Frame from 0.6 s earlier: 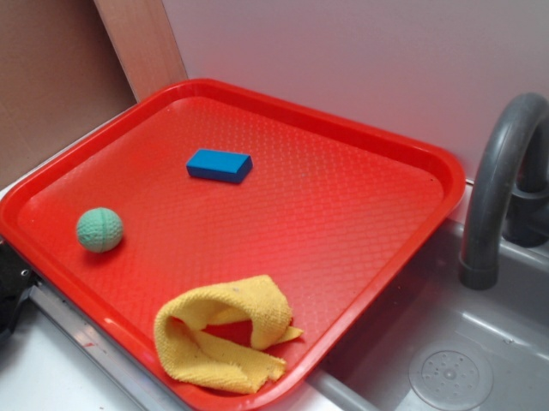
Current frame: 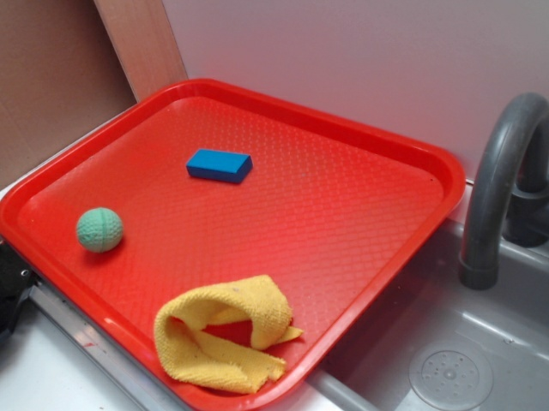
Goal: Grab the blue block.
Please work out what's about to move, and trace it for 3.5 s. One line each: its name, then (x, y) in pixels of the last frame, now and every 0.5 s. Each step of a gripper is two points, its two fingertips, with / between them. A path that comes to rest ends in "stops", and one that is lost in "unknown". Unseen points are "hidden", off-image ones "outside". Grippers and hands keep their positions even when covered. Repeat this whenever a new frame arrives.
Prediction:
blue block: (219, 166) (219, 166) (219, 166) (219, 166) (219, 166) (219, 166) (206, 159) (150, 89)
robot's right gripper: outside outside/(15, 36) (114, 27)/(99, 63) (191, 99)/(160, 130) (213, 141)/(190, 174) (222, 155)/(198, 188) (224, 162)/(206, 187) (150, 88)/(151, 109)

